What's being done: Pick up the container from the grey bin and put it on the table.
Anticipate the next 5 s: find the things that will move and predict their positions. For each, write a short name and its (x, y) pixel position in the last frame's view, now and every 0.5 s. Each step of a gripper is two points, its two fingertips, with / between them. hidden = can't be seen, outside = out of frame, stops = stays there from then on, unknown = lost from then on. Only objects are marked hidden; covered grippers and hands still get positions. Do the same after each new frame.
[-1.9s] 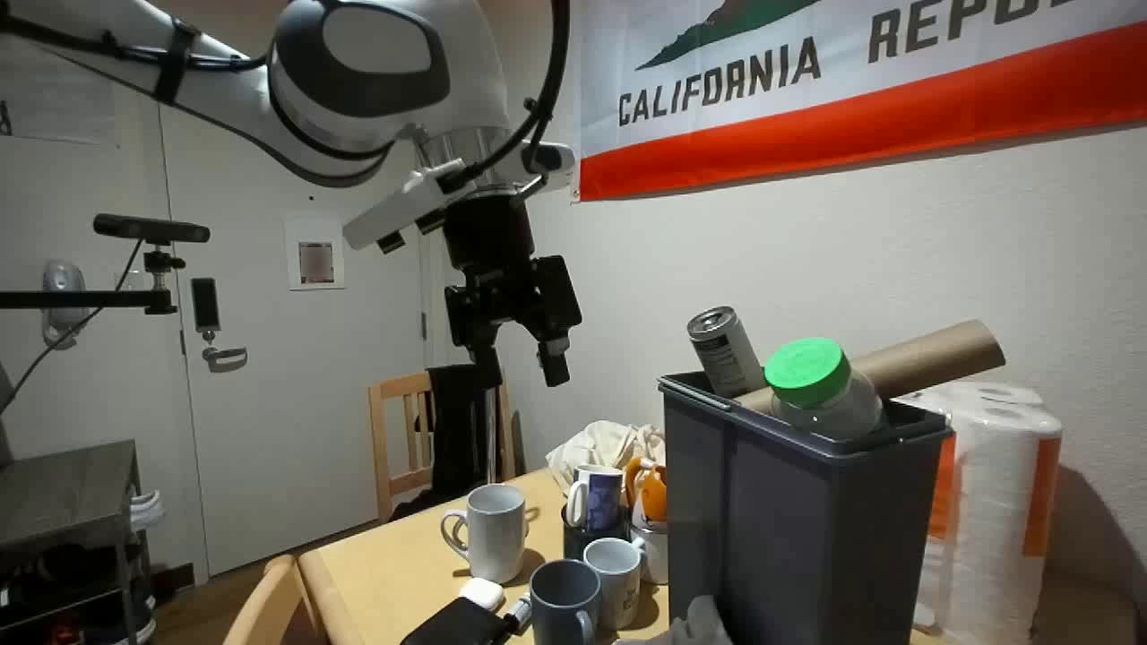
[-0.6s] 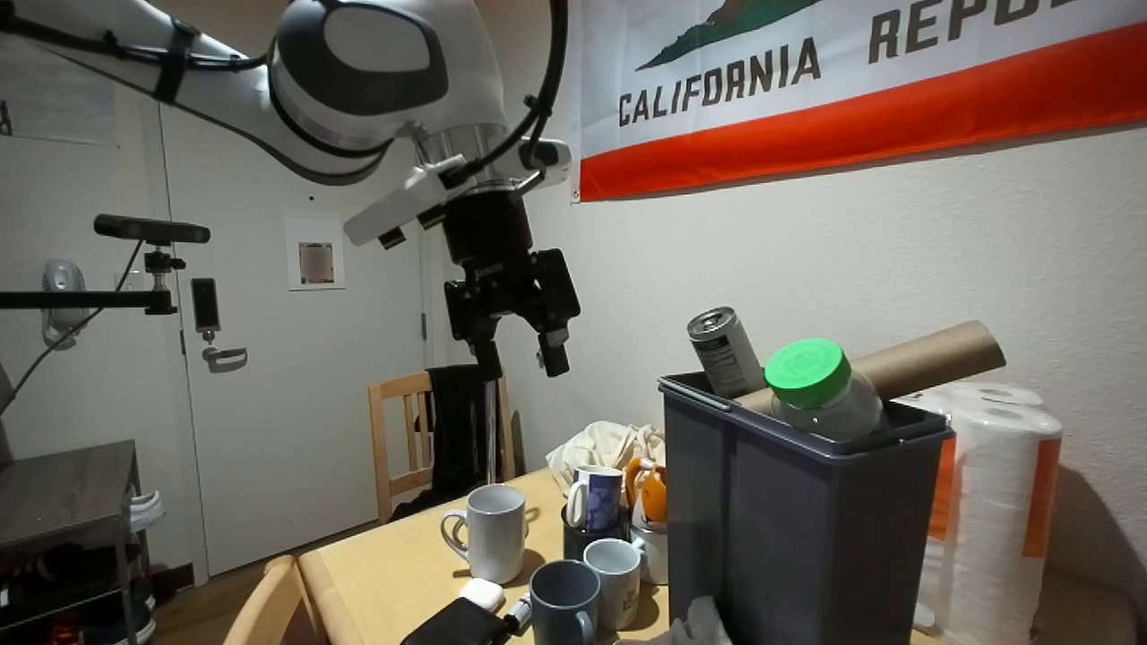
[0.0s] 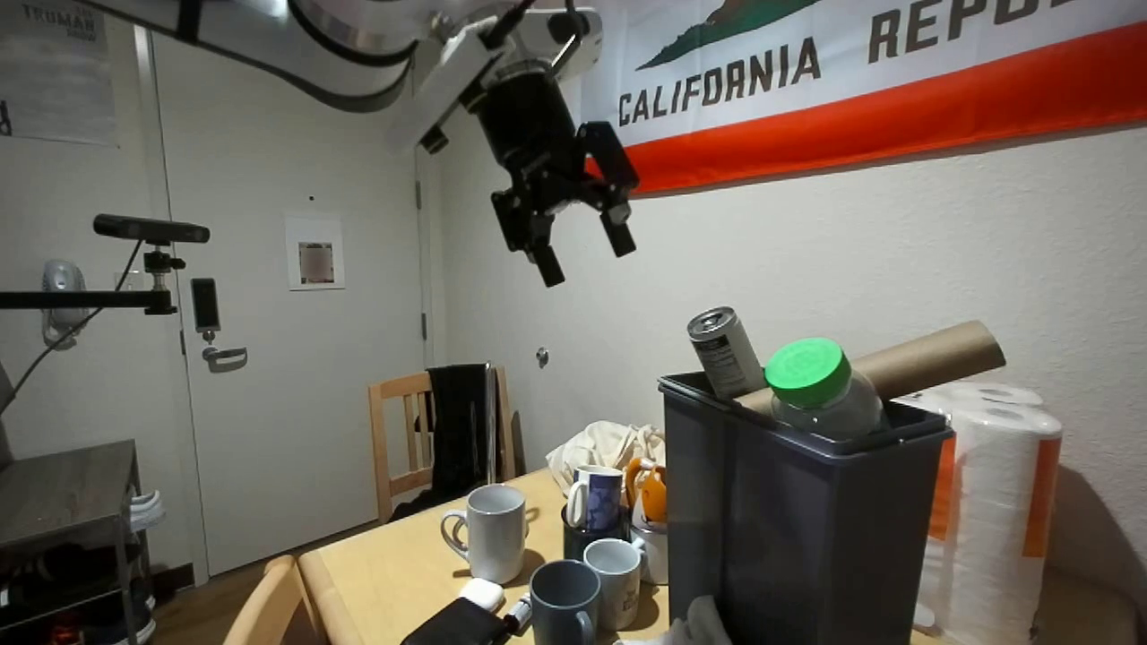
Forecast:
clear container with green lid: (835, 425) (835, 425) (835, 425) (835, 425) (833, 426) (833, 426) (817, 410) (804, 382) (800, 330) (772, 274) (713, 238)
silver drink can: (726, 355) (726, 355) (726, 355) (725, 355) (722, 355) (722, 355) (724, 351) (724, 351) (719, 357) (713, 370) (712, 376)
brown cardboard tube: (867, 376) (867, 376) (867, 376) (867, 376) (867, 376) (867, 376) (851, 360) (829, 333) (846, 346) (881, 379) (896, 394)
gripper: (625, 257)/(558, 285) (753, 197)/(670, 237) (843, 293)/(747, 310) (864, 340)/(767, 345) (849, 373)/(784, 369) (848, 375)/(784, 368) (828, 353)/(769, 349) (813, 313)/(756, 315) (810, 242)/(754, 258) (772, 178)/(720, 208) (702, 123)/(658, 163)

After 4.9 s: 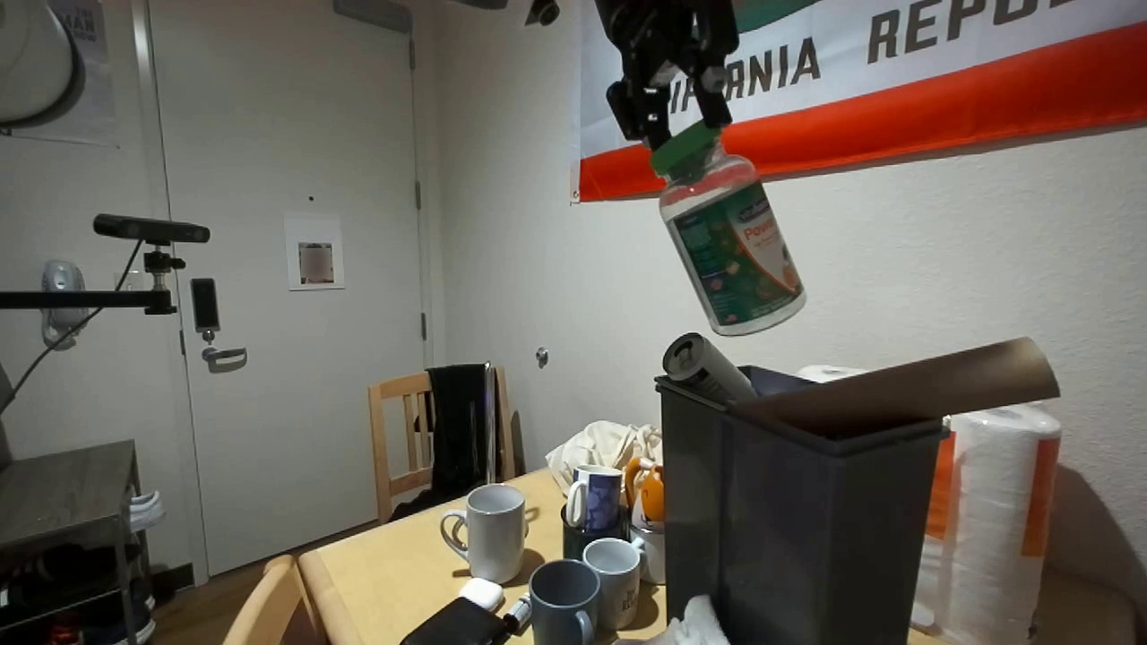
clear container with green lid: (729, 233) (666, 253) (603, 274) (554, 326) (513, 398) (474, 453) (437, 501) (428, 524) (416, 536) (413, 547) (419, 550)
gripper: (721, 129)/(675, 169) (653, 137)/(610, 170) (607, 191)/(565, 213) (574, 261)/(532, 271) (544, 340)/(502, 341) (501, 405)/(459, 402) (469, 451)/(427, 446) (462, 470)/(420, 467) (452, 480)/(409, 477) (446, 482)/(404, 481) (450, 493)/(407, 494)

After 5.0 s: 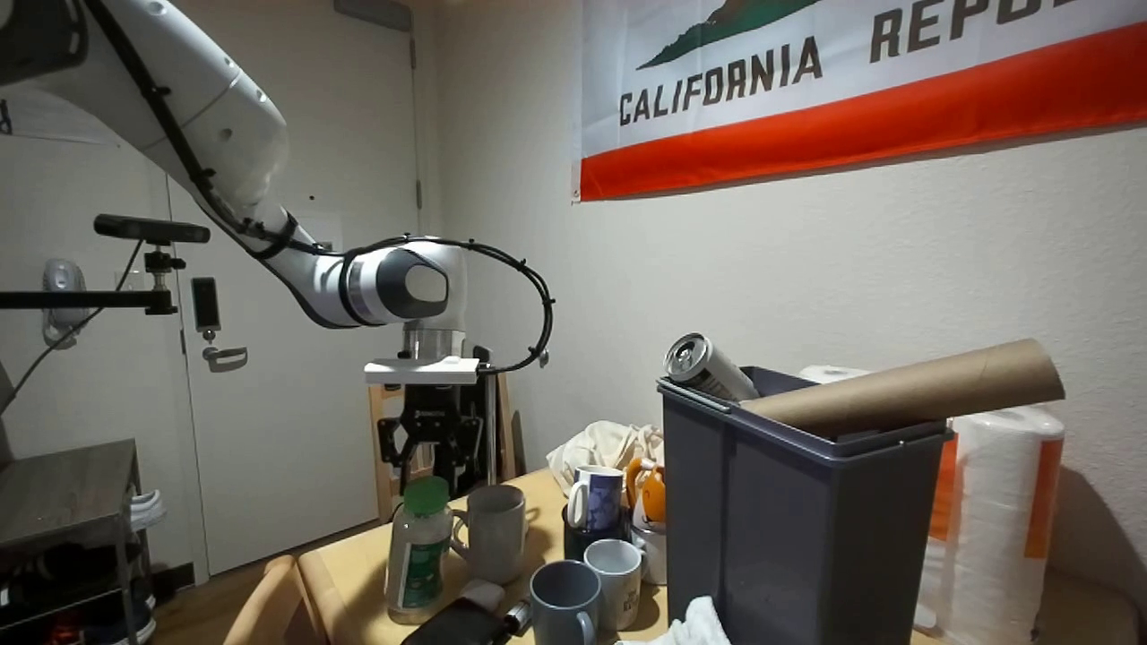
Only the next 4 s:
gripper: (450, 493)/(407, 494) (460, 499)/(417, 504) (469, 497)/(409, 505) (475, 494)/(412, 502) (491, 458)/(428, 461) (522, 406)/(459, 408) (563, 330)/(502, 335) (588, 281)/(525, 291) (594, 266)/(530, 278)

